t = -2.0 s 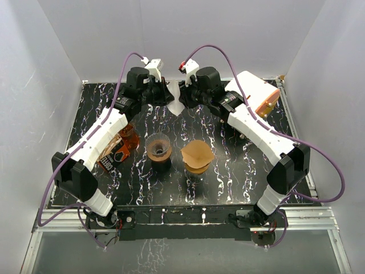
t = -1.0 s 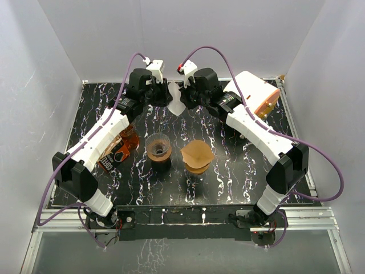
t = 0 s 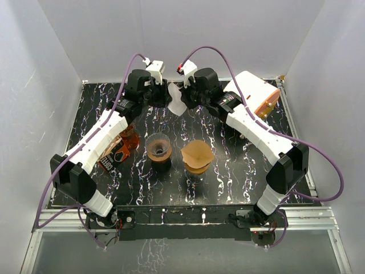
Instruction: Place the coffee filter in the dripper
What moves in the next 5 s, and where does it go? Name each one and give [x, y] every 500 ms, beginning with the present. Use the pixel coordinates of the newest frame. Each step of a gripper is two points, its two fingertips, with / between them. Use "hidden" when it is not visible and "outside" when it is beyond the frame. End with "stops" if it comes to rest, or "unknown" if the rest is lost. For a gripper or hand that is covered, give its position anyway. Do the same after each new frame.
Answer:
white paper coffee filter: [176, 99] [178, 100] [180, 103] [178, 109] [166, 129] [160, 141] [154, 147] [153, 143] stops
robot's left gripper: [168, 98]/[172, 99] [169, 100]/[174, 101] [169, 99]/[179, 107] [139, 99]/[150, 116] [113, 96]/[131, 105] [109, 97]/[127, 103] [113, 103]/[130, 108] [116, 108]/[132, 114] [123, 122]/[137, 128] [128, 130]/[138, 139] [140, 135]/[145, 151]
robot's right gripper: [182, 99]/[183, 98] [182, 99]/[183, 98] [181, 103]/[182, 102] [180, 110]/[180, 109] [167, 129]/[167, 128] [164, 141]/[164, 140] [163, 144]/[163, 137] [162, 141]/[162, 134] stops

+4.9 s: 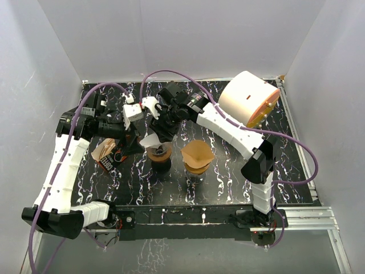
robot's left gripper: [140, 135]/[145, 150] [147, 140]/[147, 159] [155, 141]/[152, 160] [157, 146]/[154, 164] [158, 147]/[155, 166] [158, 143]/[154, 164] [159, 145]/[154, 165] [158, 144]/[153, 164] [157, 142]/[152, 163] [158, 147]/[153, 166] [159, 151]/[154, 169]

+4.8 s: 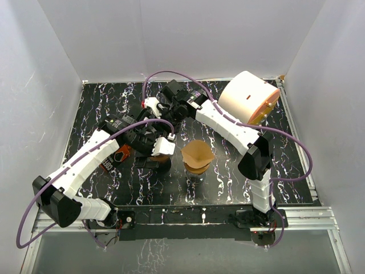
robot's left gripper: [159, 149]/[154, 168] [159, 152]/[154, 171] [158, 153]/[154, 173] [158, 151]/[153, 173] [158, 148]/[153, 170] [157, 143]/[152, 166] [156, 146]/[151, 168] [157, 152]/[152, 173] stops

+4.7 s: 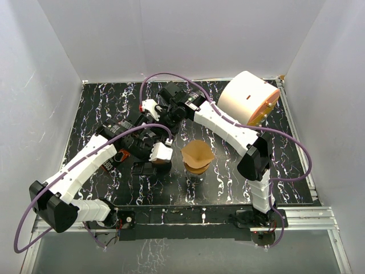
robot's left gripper: [157, 153]/[151, 175] [157, 150]/[151, 173] [158, 146]/[152, 169] [158, 148]/[152, 171] [158, 156]/[152, 177] [158, 156]/[152, 178] [158, 153]/[152, 176] [158, 151]/[152, 173] [158, 147]/[152, 170] [157, 155]/[151, 177] [158, 157]/[152, 179]

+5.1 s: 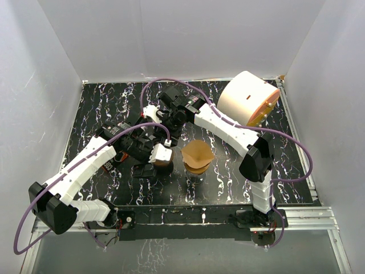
robot's left gripper: [158, 157]/[152, 179] [158, 155]/[152, 177] [158, 154]/[152, 176] [157, 151]/[152, 174] [156, 151]/[151, 174] [158, 159]/[151, 180] [159, 158]/[152, 180] [159, 156]/[153, 178] [159, 154]/[153, 176] [159, 149]/[154, 172] [158, 129]/[158, 153]
robot's right gripper: [166, 148]/[167, 138] [164, 146]/[165, 135] [163, 145]/[164, 134] [162, 143]/[164, 131] [162, 142]/[164, 131] [164, 144]/[166, 134] [165, 143]/[167, 135] [165, 148]/[167, 137] [164, 145]/[166, 135] [162, 141]/[165, 129] [171, 120]/[176, 109]

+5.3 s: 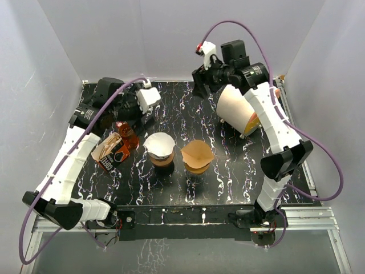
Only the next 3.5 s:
robot's left gripper: [143, 105]/[154, 126] [119, 91]/[140, 103] [114, 90]/[136, 98] [113, 88]/[136, 95] [108, 90]/[131, 95] [100, 89]/[124, 92] [98, 90]/[122, 93] [98, 90]/[122, 94]
robot's right gripper: [192, 93]/[203, 84] [203, 94]/[221, 84] [208, 89]/[228, 80] [218, 91]/[240, 82] [236, 86]/[260, 80] [241, 85]/[266, 78] stops

